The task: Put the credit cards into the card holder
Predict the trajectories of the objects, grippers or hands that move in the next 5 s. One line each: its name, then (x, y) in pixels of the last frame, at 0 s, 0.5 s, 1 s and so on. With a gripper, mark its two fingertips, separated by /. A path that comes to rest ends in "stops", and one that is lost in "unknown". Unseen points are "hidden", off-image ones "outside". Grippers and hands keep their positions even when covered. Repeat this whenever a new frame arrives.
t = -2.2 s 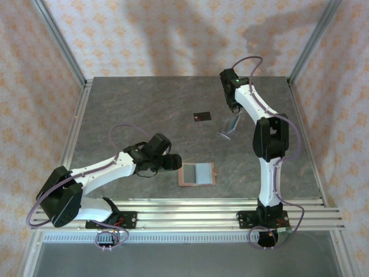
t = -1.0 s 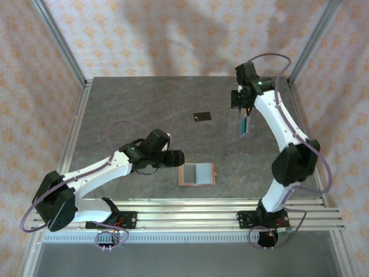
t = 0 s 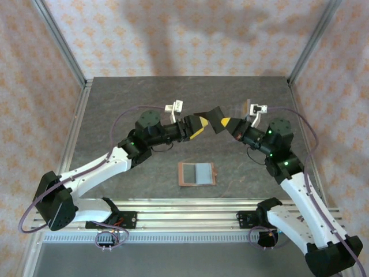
black credit card: (217, 120) (214, 120) (209, 123) (203, 141) (203, 148) (203, 152) (204, 161) (204, 172) (201, 172) stops
robot's left gripper: (203, 127)/(207, 123) (206, 125)/(208, 122) (208, 123)/(208, 123) (199, 144)/(199, 144) (199, 149)/(199, 149) (197, 151)/(199, 151) (180, 161)/(185, 161) (176, 173)/(177, 173) (176, 175)/(176, 175) (175, 170)/(175, 170) (178, 176)/(178, 176)
robot's right gripper: (223, 121)/(223, 121) (218, 121)/(218, 121) (216, 123)/(218, 126) (205, 142)/(212, 142) (205, 149)/(208, 150) (206, 151)/(206, 151) (207, 164)/(207, 164) (206, 172)/(206, 172) (204, 172)/(204, 172) stops

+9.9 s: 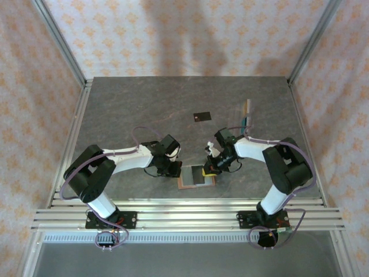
black credit card: (198, 175) (198, 175) (196, 175) (193, 175) (190, 175) (187, 175) (185, 175) stops
robot's right gripper: (205, 175)/(205, 175) (205, 175)/(205, 175) (203, 176)/(203, 176) (199, 175)/(199, 175) (196, 175)/(196, 175) (195, 175)/(195, 175) (192, 175)/(192, 175) (190, 175)/(190, 175) (190, 172)/(192, 173) (197, 171)/(203, 172) (197, 173)/(203, 174)

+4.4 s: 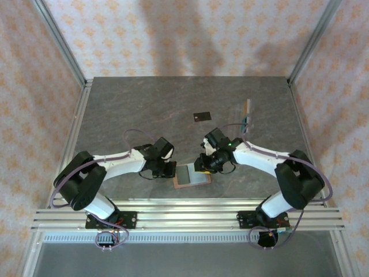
robot's left gripper: (173, 175)/(173, 175) (173, 174)/(173, 174) (182, 173)/(182, 173) (181, 176)/(181, 176) (181, 175)/(181, 175) (180, 175)/(181, 175) (184, 160)/(187, 160) (159, 136)/(179, 135) (142, 145)/(164, 145) stops
robot's right gripper: (196, 171)/(201, 171) (196, 173)/(203, 173) (196, 174)/(201, 175) (193, 175)/(198, 176) (195, 175)/(195, 175) (201, 176)/(203, 176) (210, 153)/(217, 153) (240, 108)/(262, 113) (239, 105)/(259, 106) (246, 109)/(265, 110) (243, 111)/(261, 112)

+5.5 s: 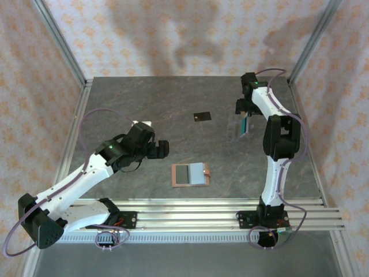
clear acrylic card stand: (240, 121) (240, 121) (240, 121) (240, 121) (242, 121) (242, 121) (243, 121) (244, 121) (245, 121) stops
gold credit card: (245, 109) (245, 109) (246, 109) (246, 109) (248, 109) (250, 109) (251, 109) (252, 109) (254, 109) stops
robot's left gripper: (143, 147)/(165, 147) (143, 147)/(165, 147) (145, 148)/(166, 148) (145, 148)/(167, 148) (146, 149)/(168, 149) (147, 149)/(168, 149) (148, 150)/(169, 150) stops
robot's right gripper: (242, 113)/(259, 113) (242, 113)/(259, 114) (244, 111)/(260, 113) (245, 112)/(260, 114) (247, 111)/(261, 114) (249, 111)/(263, 113) (251, 111)/(264, 112) (252, 110)/(264, 112) (254, 109)/(263, 110) (255, 109)/(262, 110) (257, 109)/(261, 109)

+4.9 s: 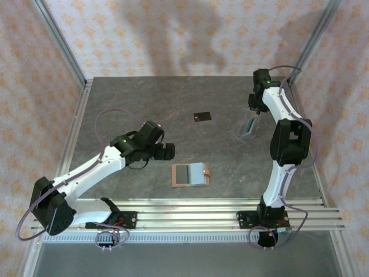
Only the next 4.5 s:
clear acrylic card stand: (248, 121) (248, 121) (248, 121) (247, 121) (244, 122) (238, 124) (231, 127) stops
teal credit card: (249, 126) (249, 126) (249, 126) (249, 126) (247, 127) (243, 129) (239, 130) stops
gold credit card: (256, 109) (256, 109) (257, 109) (256, 109) (251, 111) (242, 113) (233, 115) (230, 114) (230, 112) (231, 109)
robot's left gripper: (150, 151)/(171, 152) (150, 151)/(171, 152) (155, 151)/(175, 152) (159, 148)/(179, 149) stops
robot's right gripper: (256, 108)/(261, 109) (255, 108)/(263, 109) (254, 108)/(267, 111) (250, 107)/(266, 112) (241, 109)/(254, 112) (223, 115)/(236, 116) (231, 113)/(247, 110) (229, 115)/(247, 109) (231, 115)/(249, 108) (236, 109)/(253, 103)

